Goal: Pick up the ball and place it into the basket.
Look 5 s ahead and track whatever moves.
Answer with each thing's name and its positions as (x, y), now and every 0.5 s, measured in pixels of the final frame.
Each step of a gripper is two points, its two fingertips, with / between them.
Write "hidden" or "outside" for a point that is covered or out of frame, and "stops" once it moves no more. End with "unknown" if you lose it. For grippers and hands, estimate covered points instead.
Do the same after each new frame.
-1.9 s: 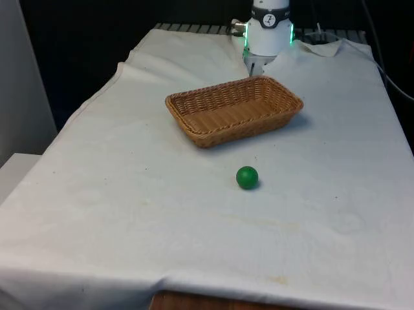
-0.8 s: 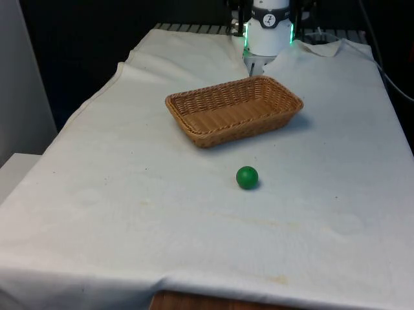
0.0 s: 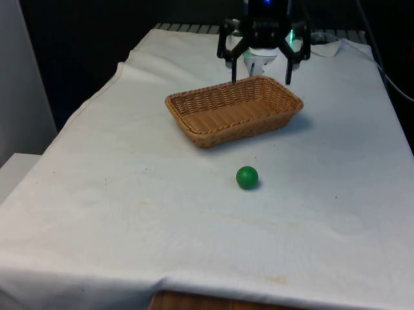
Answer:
green ball: (247, 178) (247, 178) (247, 178) (247, 178) (247, 178) (247, 178) (247, 178) (247, 178) (247, 169) (247, 154) (243, 126)
black two-finger gripper: (234, 83)/(288, 84) (232, 115)/(285, 118) (224, 143)/(274, 144) (221, 157)/(270, 158) (225, 174)/(274, 174) (225, 178)/(273, 177) (224, 182)/(272, 182) (230, 189)/(263, 189) (233, 182)/(261, 182) (234, 167)/(261, 166) (230, 140)/(257, 138)

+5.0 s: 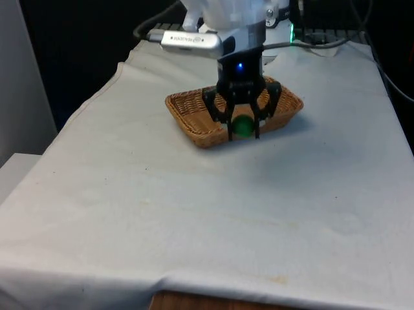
green ball: (243, 126) (237, 101) (232, 80) (229, 72) (229, 72) (232, 78) (237, 90) (241, 99) (242, 104) (242, 108) (237, 102)
black two-finger gripper: (230, 140)/(257, 138) (225, 115)/(251, 113) (219, 94)/(245, 91) (217, 86)/(242, 84) (218, 85)/(242, 83) (221, 90)/(244, 88) (227, 100)/(248, 100) (230, 108)/(251, 109) (229, 108)/(257, 109) (224, 104)/(264, 103) (230, 92)/(271, 91)

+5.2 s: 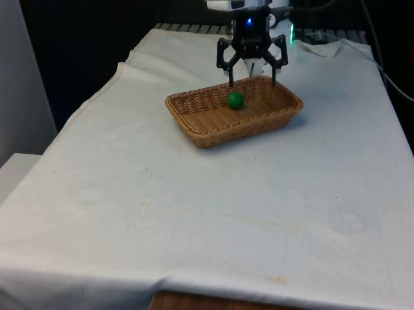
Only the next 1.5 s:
black two-finger gripper: (232, 87)/(274, 86) (236, 78)/(281, 77) (237, 73)/(285, 73) (238, 68)/(288, 69)

